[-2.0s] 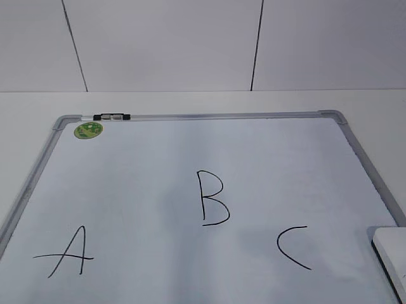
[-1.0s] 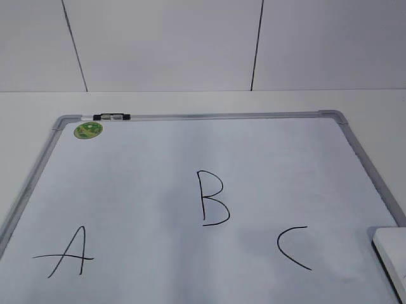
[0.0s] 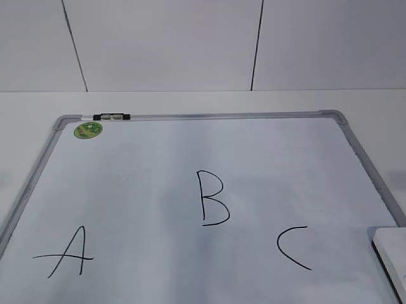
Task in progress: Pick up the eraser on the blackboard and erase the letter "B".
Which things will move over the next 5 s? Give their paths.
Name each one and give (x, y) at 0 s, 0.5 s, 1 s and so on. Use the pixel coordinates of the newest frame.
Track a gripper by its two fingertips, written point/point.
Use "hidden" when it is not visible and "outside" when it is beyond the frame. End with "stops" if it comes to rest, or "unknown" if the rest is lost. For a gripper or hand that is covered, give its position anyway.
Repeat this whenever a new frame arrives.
robot's left gripper: outside outside outside outside/(13, 163) (25, 159)/(38, 160) (26, 168)/(39, 169) (28, 176)/(41, 177) (29, 177)/(41, 178) (35, 178)/(37, 178) stops
robot's right gripper: outside outside outside outside outside outside outside outside outside outside (404, 274)/outside

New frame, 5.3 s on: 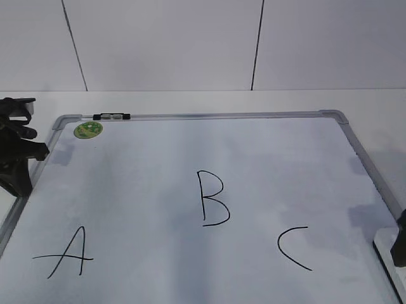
white board eraser: (403, 267) (403, 267) (404, 269) (405, 271) (404, 243) (379, 215) (310, 186) (245, 175) (224, 195) (200, 217) (186, 231)
robot's right gripper: (396, 265)/outside (388, 279)/outside (391, 285)/outside (394, 288)/outside (394, 253)/outside (370, 209)/outside (287, 181)/(321, 175) (199, 183)/(228, 173) (185, 217)/(214, 203) (175, 226)/(204, 209) (155, 244)/(185, 223)

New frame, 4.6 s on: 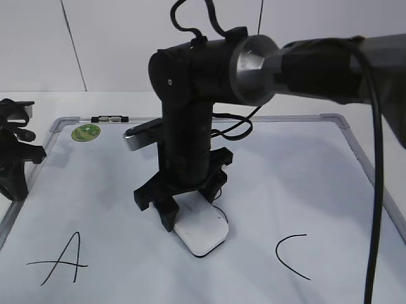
white board eraser: (193, 223) (184, 233) (207, 208) (203, 210) (199, 213) (196, 215) (184, 226) (220, 195) (257, 174) (288, 135) (347, 158)
robot's right gripper: (167, 233)/(196, 214) (158, 241)/(187, 221) (188, 210)/(217, 200) (240, 182)/(268, 176) (233, 186)/(259, 175) (174, 222)/(201, 204) (150, 244)/(179, 222) (197, 201)/(225, 191) (242, 175)/(270, 169) (267, 132)/(296, 125) (340, 156)/(376, 153)

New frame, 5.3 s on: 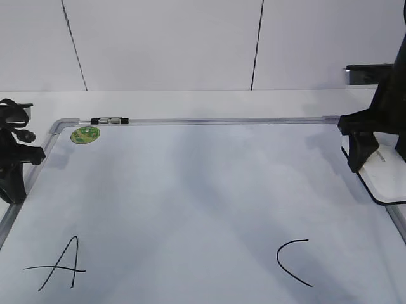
white board eraser: (380, 172) (369, 186) (367, 187) (368, 186) (371, 186) (371, 187) (367, 189) stops
robot's left gripper: (29, 186)/(31, 186) (29, 186)/(31, 186) (29, 186)/(31, 186) (29, 186)/(31, 186) (29, 186)/(31, 186) (29, 186)/(31, 186) (29, 186)/(31, 186) (29, 185)/(32, 185) (27, 157)/(38, 158) (15, 131)/(27, 131) outside
robot's right gripper: (356, 170)/(390, 168) (346, 186)/(378, 184) (350, 188)/(382, 189) (341, 185)/(373, 189) (347, 187)/(378, 188) (347, 187)/(379, 188) (342, 173)/(382, 176) (347, 146)/(384, 149) (371, 98)/outside outside outside

